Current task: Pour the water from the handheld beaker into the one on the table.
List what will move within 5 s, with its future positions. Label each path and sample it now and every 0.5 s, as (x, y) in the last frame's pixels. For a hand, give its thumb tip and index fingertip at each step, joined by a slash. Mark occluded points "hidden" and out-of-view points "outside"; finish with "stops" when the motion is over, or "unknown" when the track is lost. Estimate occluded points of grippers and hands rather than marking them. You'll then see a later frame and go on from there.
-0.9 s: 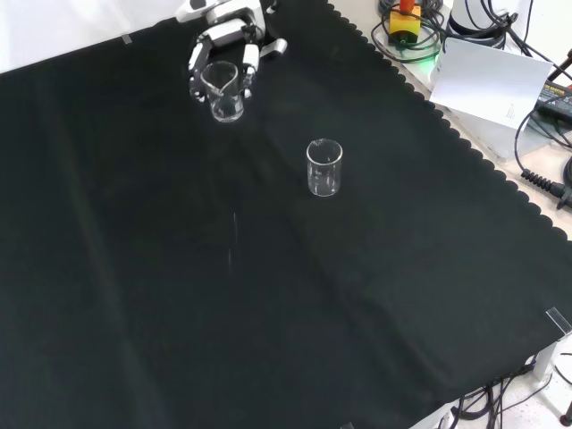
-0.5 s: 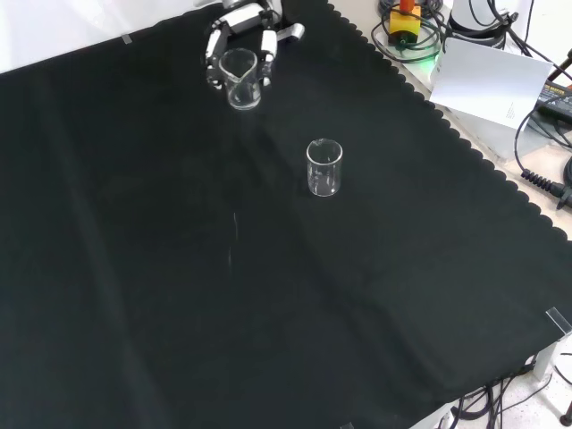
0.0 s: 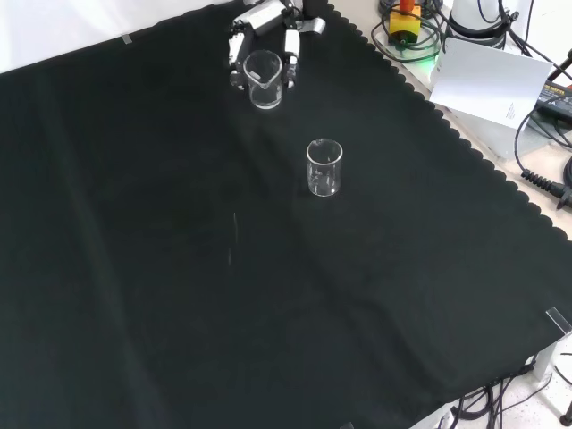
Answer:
clear glass beaker: (264, 80) (286, 95) (301, 107) (316, 117) (318, 119) (322, 120) (328, 117) (328, 112) (327, 113) (328, 118) (328, 124)
white five-fingered robot hand: (290, 83)/(240, 86) (313, 101)/(262, 105) (327, 109)/(277, 117) (339, 117)/(290, 128) (341, 116)/(293, 131) (344, 114)/(295, 131) (350, 112)/(300, 131) (350, 108)/(300, 126) (349, 109)/(299, 126) (349, 114)/(300, 133) (349, 119)/(301, 139)

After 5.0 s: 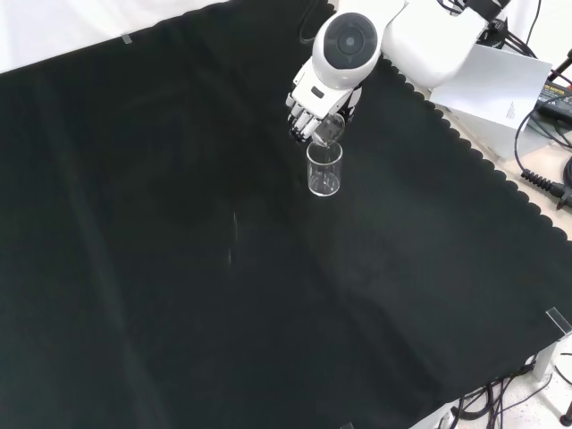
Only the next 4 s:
clear glass beaker: (328, 124) (328, 123) (328, 122) (328, 121) (329, 120) (329, 120) (330, 120) (322, 116) (312, 110)
white five-fingered robot hand: (349, 119)/(301, 139) (348, 118)/(302, 140) (348, 118)/(302, 141) (347, 117)/(303, 142) (347, 116)/(303, 143) (347, 116)/(304, 144) (348, 117)/(303, 143) (343, 113)/(295, 134) (337, 107)/(286, 122)

